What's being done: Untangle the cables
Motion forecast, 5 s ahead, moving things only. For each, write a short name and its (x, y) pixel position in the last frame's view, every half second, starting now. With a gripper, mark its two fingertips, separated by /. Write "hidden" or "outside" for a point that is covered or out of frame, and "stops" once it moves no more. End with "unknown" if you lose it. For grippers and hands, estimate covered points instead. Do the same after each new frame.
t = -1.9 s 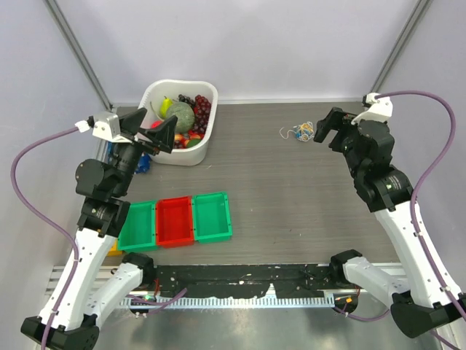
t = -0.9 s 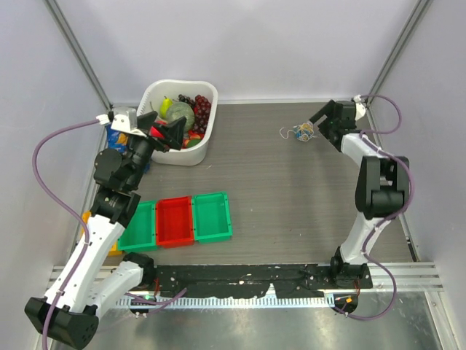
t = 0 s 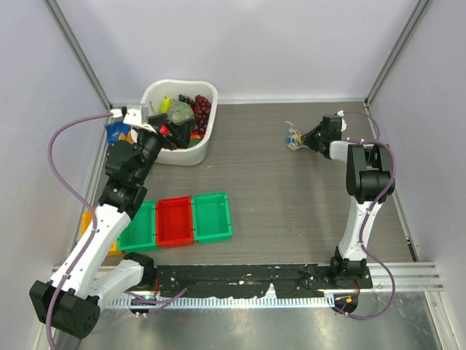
white cable: (293, 137) (277, 172) (272, 205) (276, 201) (276, 201) (276, 202) (275, 201) (275, 199) (275, 191) (263, 176) (258, 166)
blue cable: (293, 141) (281, 176) (280, 206) (283, 204) (283, 203) (281, 203) (280, 203) (280, 202) (280, 196) (286, 189) (300, 185)
yellow cable bundle: (296, 140) (283, 175) (282, 206) (284, 202) (284, 201) (283, 201) (282, 201) (282, 200) (281, 195) (285, 186) (297, 177)
robot's left gripper: (167, 114)/(192, 118) (199, 123)/(214, 122) (233, 151)/(252, 154) (203, 119)/(227, 122) (205, 146)/(227, 147) (247, 182)/(265, 186) (258, 198)/(269, 203) (261, 202)/(261, 202) (271, 189)/(271, 189) (234, 155)/(234, 156) (205, 147)/(205, 147)
robot's right gripper: (301, 138)/(303, 140) (288, 166)/(289, 167) (277, 195)/(287, 199) (281, 185)/(293, 188) (281, 188)/(294, 191) (278, 201)/(291, 204) (280, 203)/(291, 208) (277, 200)/(291, 206) (281, 199)/(285, 200) (291, 196)/(294, 197) (310, 186)/(317, 190)

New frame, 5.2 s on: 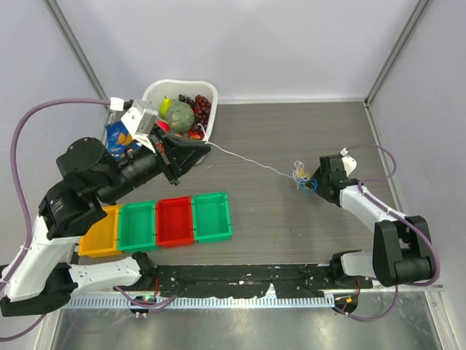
white cable: (262, 165) (244, 180) (238, 189) (239, 191) (243, 189) (246, 188) (227, 179) (233, 156) (249, 116) (211, 141) (225, 140)
blue cable: (307, 184) (263, 213) (245, 227) (250, 226) (287, 199) (323, 172) (305, 180) (315, 187) (332, 184) (254, 219) (220, 235)
yellow cable bundle: (301, 176) (264, 214) (249, 229) (250, 229) (271, 213) (292, 198) (271, 204) (278, 198) (292, 167) (211, 211) (214, 201)
robot's left gripper: (209, 145)/(209, 146) (229, 142)/(229, 142) (230, 150)/(230, 150) (236, 152)/(236, 152) (234, 153)/(235, 153) (199, 162)/(199, 162) (179, 152)/(180, 152) (169, 106)/(169, 106) (184, 39)/(185, 39) (209, 38)/(209, 39) (234, 48)/(235, 48)
robot's right gripper: (311, 185)/(323, 193) (294, 175)/(310, 180) (259, 207)/(271, 206) (241, 223)/(247, 221) (243, 224)/(243, 224) (327, 144)/(327, 144) (374, 121)/(375, 122) (380, 140)/(381, 141) (358, 175)/(359, 175) (322, 151)/(342, 162) (255, 180)/(271, 171)

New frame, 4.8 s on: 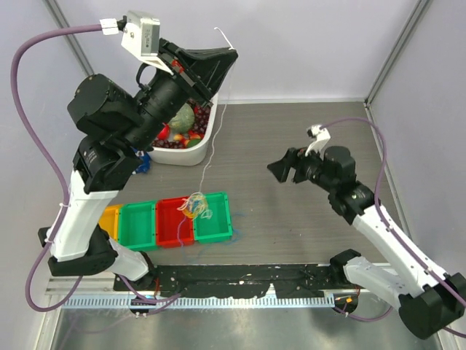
white cable: (211, 146) (243, 131) (258, 121) (276, 111) (257, 103) (246, 97) (258, 133) (271, 171) (284, 191) (296, 173) (293, 181)
blue cable: (208, 241) (236, 228) (254, 235) (273, 200) (280, 194) (285, 199) (284, 203) (283, 207) (282, 208) (284, 203) (284, 203)
yellow cable bundle: (194, 206) (239, 195) (252, 183) hidden (339, 164) (345, 166) hidden hidden hidden (319, 135) (317, 157)
robot's left gripper: (235, 51)/(235, 51) (234, 40)/(235, 40) (240, 42)/(240, 42) (228, 49)/(228, 49) (178, 43)/(179, 43) (159, 34)/(159, 34) (152, 44)/(152, 44) (262, 131)/(262, 131) (261, 171)/(262, 172) (257, 167)/(257, 167) (241, 157)/(242, 158)
robot's right gripper: (269, 165)/(288, 161) (238, 186)/(253, 173) (258, 163)/(269, 163) (315, 158)/(327, 165) (337, 173)/(342, 177) (345, 174)/(360, 187) (341, 172)/(356, 185) (315, 167)/(331, 176) (304, 191)/(315, 197) (337, 118)/(338, 119) (332, 160)/(333, 161)

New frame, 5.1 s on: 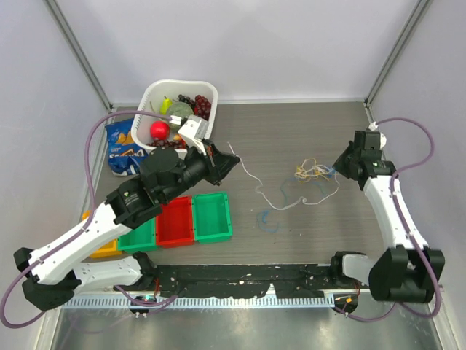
white cable: (288, 188) (295, 164) (271, 173) (229, 190) (219, 200) (217, 198) (217, 192) (226, 185) (216, 183) (212, 206) (214, 214)
yellow cable bundle: (313, 172) (351, 193) (351, 193) (352, 193) (352, 193) hidden hidden hidden hidden (352, 193) (352, 193)
robot's left gripper: (238, 157)/(238, 157) (249, 156)/(249, 156) (253, 151)/(253, 151) (212, 161)/(212, 161) (199, 178)/(199, 178) (195, 169)/(195, 169) (194, 170)/(194, 170) (212, 173)/(212, 173) (202, 172)/(202, 172) (206, 197)/(206, 197) (205, 208)/(208, 208)
robot's right gripper: (335, 166)/(336, 166) (327, 139)/(328, 139) (284, 146)/(285, 146) (221, 178)/(221, 178) (211, 180)/(211, 180) (208, 164)/(208, 163) (201, 164)/(202, 163) (215, 148)/(215, 147) (206, 150)/(207, 149) (197, 179)/(197, 179) (210, 191)/(211, 191)

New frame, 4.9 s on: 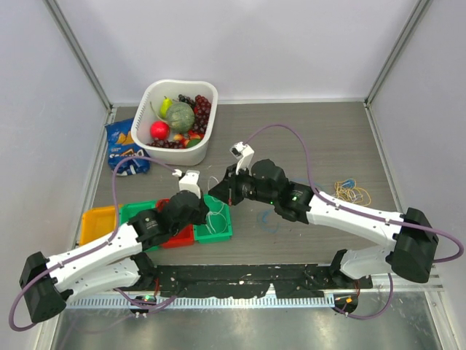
white cable: (215, 213) (212, 217) (210, 220) stops
blue cable: (284, 203) (284, 203) (284, 203) (284, 203) (284, 203) (284, 203) (284, 202) (278, 195) (271, 195) (266, 195) (264, 199)
robot's left gripper: (207, 208)/(208, 208) (193, 208)/(208, 208) (167, 199)/(183, 199) (166, 196)/(184, 197) (165, 190)/(185, 192) (168, 189)/(190, 191) (173, 190)/(195, 192) (182, 189)/(204, 192) (217, 184)/(237, 190) (250, 184)/(263, 193) (257, 184)/(258, 185)
robot's right gripper: (210, 192)/(210, 192) (208, 193)/(209, 193) (202, 209)/(203, 208) (203, 224)/(208, 222) (208, 207)/(221, 202) (271, 200)/(290, 202) (259, 217)/(271, 217) (260, 199)/(261, 199) (256, 180)/(256, 180) (249, 181)/(249, 181) (248, 177)/(253, 176)

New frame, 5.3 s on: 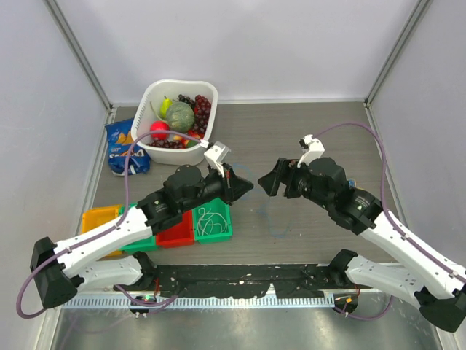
blue cable: (262, 202) (248, 195) (238, 178) (176, 176) (168, 204) (177, 218) (182, 227) hidden hidden hidden hidden
robot's left gripper: (251, 183)/(251, 183) (241, 181)/(242, 181) (234, 176)/(235, 177) (171, 167)/(172, 168) (169, 196)/(169, 196) (166, 206)/(167, 205) (168, 217)/(168, 217) (160, 224)/(183, 212) (168, 213)/(192, 203) (184, 216)/(196, 210) (191, 189)/(191, 189)
robot's right gripper: (260, 180)/(281, 179) (253, 206)/(268, 201) (243, 186)/(244, 185) (176, 192)/(176, 191) (170, 216)/(170, 216) (180, 232)/(187, 226) (211, 213)/(221, 204) (227, 207)/(239, 199) (231, 205)/(243, 198) (234, 207)/(246, 200) (235, 206)/(247, 199)

